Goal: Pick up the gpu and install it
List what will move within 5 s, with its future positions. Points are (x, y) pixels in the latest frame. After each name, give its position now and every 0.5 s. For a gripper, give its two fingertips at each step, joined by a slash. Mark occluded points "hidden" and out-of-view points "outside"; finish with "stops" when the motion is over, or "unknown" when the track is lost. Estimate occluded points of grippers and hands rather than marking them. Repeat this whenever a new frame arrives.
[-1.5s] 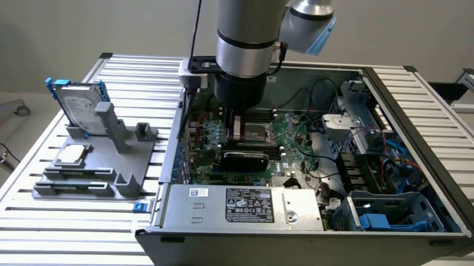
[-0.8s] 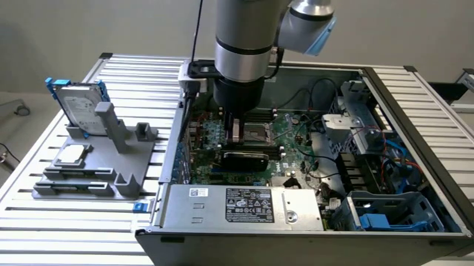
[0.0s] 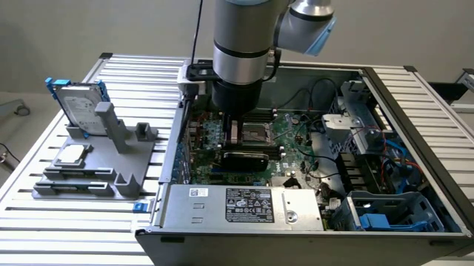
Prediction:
gripper: (229, 147)/(229, 147) (228, 147)/(229, 148) (228, 148)/(228, 148) (228, 148)/(228, 149) (228, 149)/(228, 149) (228, 149)/(228, 150) (228, 148)/(228, 148) (228, 144)/(228, 144) (226, 142)/(226, 143) (220, 141)/(220, 142) (213, 141)/(213, 141)

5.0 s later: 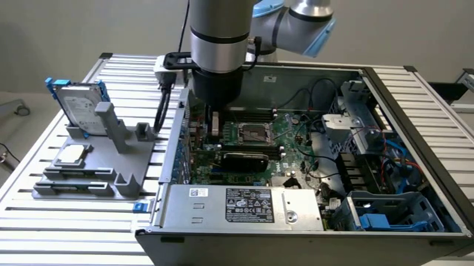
gripper: (213, 141)/(213, 141) (207, 141)/(207, 141) (203, 141)/(203, 141) (202, 141)/(202, 141) (201, 140)/(201, 141) (199, 140)/(199, 141) (197, 142)/(197, 142) stops

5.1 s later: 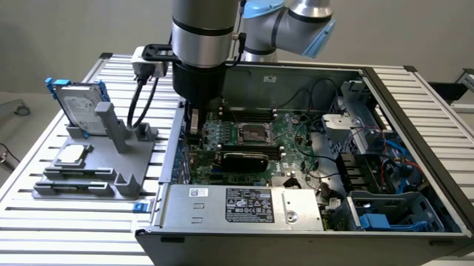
gripper: (193, 141)/(193, 142) (193, 141)/(193, 142) (193, 141)/(193, 142) (192, 141)/(192, 141) (192, 140)/(192, 141) (192, 140)/(192, 140) (192, 141)/(192, 141) (192, 140)/(192, 141) (195, 139)/(195, 139) (202, 139)/(202, 139) (210, 139)/(210, 139)

